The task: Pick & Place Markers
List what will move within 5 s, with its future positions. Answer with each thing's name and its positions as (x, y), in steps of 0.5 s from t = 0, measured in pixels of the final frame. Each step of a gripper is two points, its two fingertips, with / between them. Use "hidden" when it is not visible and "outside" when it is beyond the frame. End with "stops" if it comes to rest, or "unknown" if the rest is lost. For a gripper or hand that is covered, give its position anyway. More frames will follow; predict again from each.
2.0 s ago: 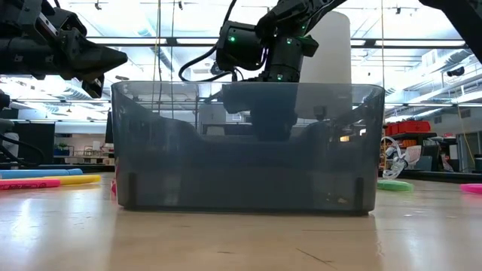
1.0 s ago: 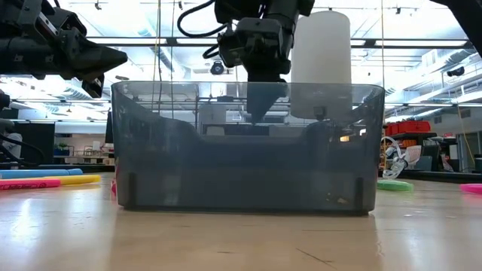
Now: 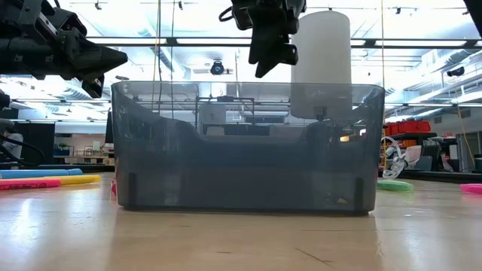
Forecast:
robot's right gripper: (252, 64)/(257, 76) (251, 60)/(261, 72) (274, 64)/(284, 76) (323, 61)/(332, 74) (395, 92)/(403, 102) (463, 104)/(471, 115) outside outside outside outside outside

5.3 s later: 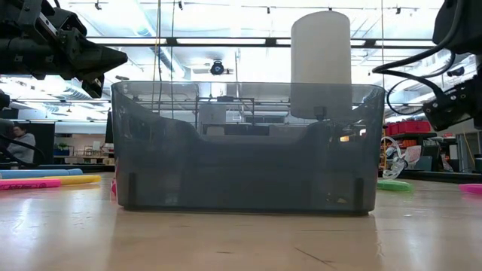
pink marker: (472, 188) (471, 188) (464, 177) (466, 143) (467, 106) (468, 67) (461, 38) (443, 18) (401, 9) (341, 4) (279, 16)
robot's right gripper: outside outside outside outside outside outside outside (466, 18)/(466, 18) (416, 10)/(416, 11) (355, 6)/(355, 7) (291, 19)/(291, 20)

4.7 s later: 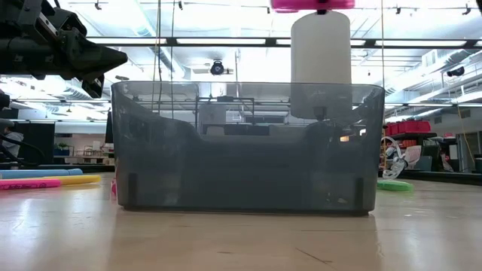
pink marker: (313, 4) (274, 21) (264, 48) (259, 98) (256, 144) (260, 172) (257, 187) stops
robot's right gripper: (323, 9)/(323, 9) (288, 22)/(288, 23) (273, 53)/(273, 53) (267, 99)/(267, 99) (267, 154)/(267, 154) (269, 175)/(269, 175) (267, 173)/(266, 175) (263, 118)/(263, 131) (269, 39)/(269, 64) (289, 27)/(292, 53) (351, 51)/(354, 72)

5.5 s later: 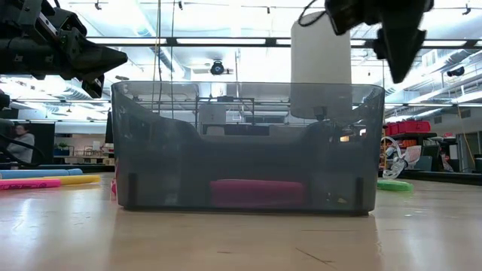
robot's right gripper: (395, 67)/(397, 83) (440, 81)/(440, 95) (476, 98)/(477, 110) outside outside outside outside outside outside outside outside

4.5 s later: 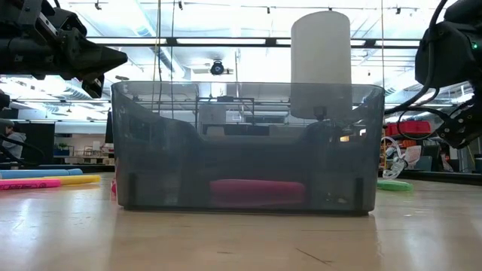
purple marker: hidden hidden hidden hidden hidden hidden (449, 23) (388, 17) (328, 32) (298, 58) (279, 104)
robot's right gripper: outside outside outside outside outside outside (441, 27)/(440, 28) (372, 22)/(372, 23) (305, 36)/(305, 37) (277, 43)/(278, 44) (256, 96)/(256, 96)

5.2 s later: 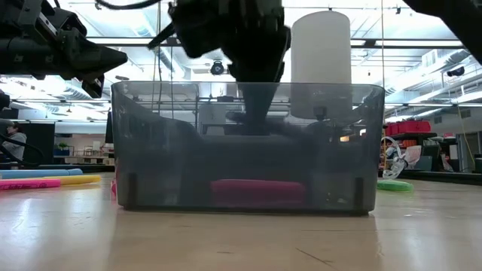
pink marker: (257, 187) (257, 187) (267, 187) stops
purple marker: (272, 126) (258, 175) (258, 187) stops
robot's right gripper: (255, 124)/(255, 124) (239, 173)/(239, 173) (236, 184)/(239, 185) (229, 125)/(234, 139) (233, 43)/(239, 68) (232, 5)/(246, 35) (272, 12)/(286, 39) (345, 43)/(354, 60) (387, 74)/(397, 85) (420, 92)/(422, 101) (468, 121)/(458, 126)

